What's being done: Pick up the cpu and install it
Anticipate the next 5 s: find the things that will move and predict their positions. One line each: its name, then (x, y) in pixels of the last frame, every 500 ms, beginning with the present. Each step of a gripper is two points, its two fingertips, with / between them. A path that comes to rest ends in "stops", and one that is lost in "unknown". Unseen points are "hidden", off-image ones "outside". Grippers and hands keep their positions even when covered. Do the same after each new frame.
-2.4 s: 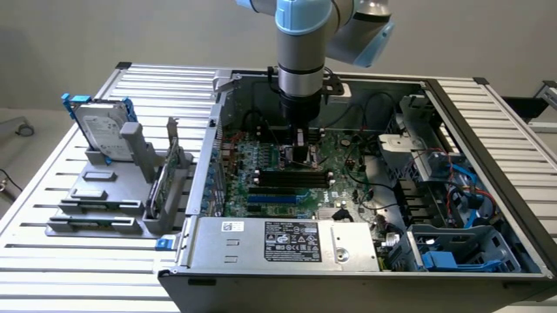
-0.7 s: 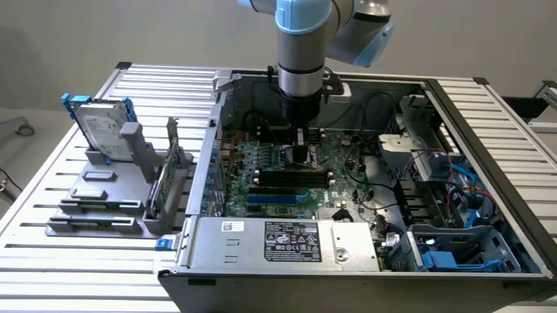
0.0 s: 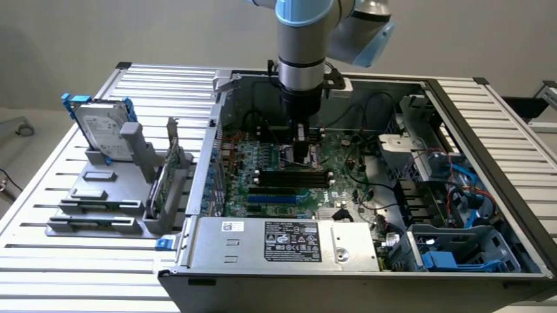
gripper: (299, 162)/(297, 144) (299, 159)/(298, 142) (297, 156)/(296, 145) (290, 154)/(290, 150) (283, 153)/(283, 153) (277, 152)/(277, 152) stops

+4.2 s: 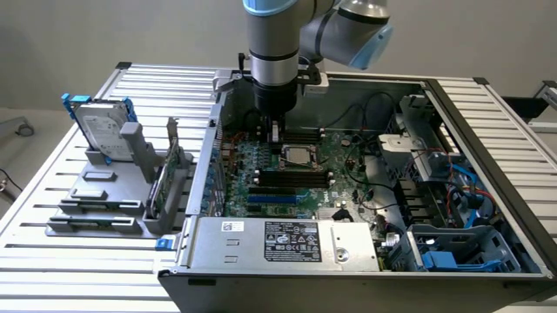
gripper: (276, 152)/(276, 152) (276, 152)/(276, 152) (278, 148)/(278, 148) (288, 144)/(288, 143) (300, 141)/(300, 141) (312, 139)/(312, 139) (323, 137)/(323, 137) (334, 136)/(334, 135) (343, 135)/(343, 135) (350, 135)/(350, 134) (352, 137)/(352, 136)

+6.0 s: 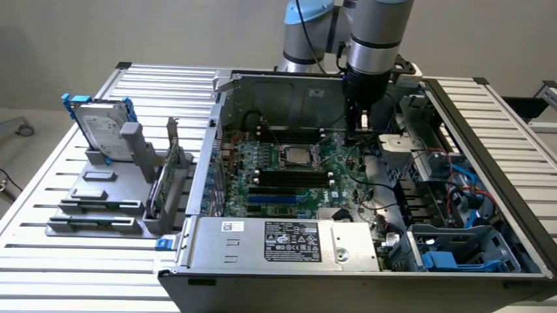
metal CPU socket load plate: (327, 148) (327, 148) (327, 148) (326, 147) (324, 146) (321, 145) (316, 144) (311, 145) (307, 147) (304, 150) (301, 152)
gripper: (350, 143)/(350, 143) (348, 145)/(348, 145) (345, 146)/(345, 146) (342, 146)/(342, 146) (340, 145)/(340, 145) (335, 145)/(335, 145) (329, 145)/(329, 145) (323, 145)/(323, 145) (319, 145)/(319, 145) (316, 145)/(316, 145) (309, 145)/(309, 145)

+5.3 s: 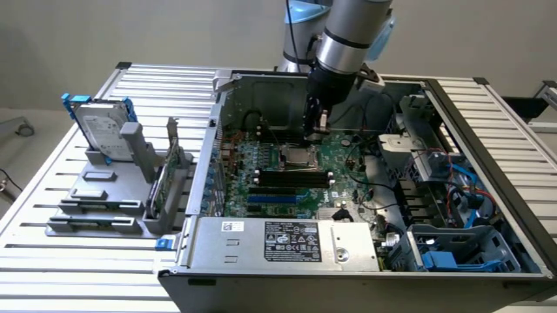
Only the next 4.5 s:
gripper: (305, 145)/(305, 145) (299, 145)/(299, 145) (294, 145)/(294, 145) (290, 144)/(290, 144) (288, 145)/(288, 145) (286, 148)/(285, 148) (282, 148)/(282, 148) stops

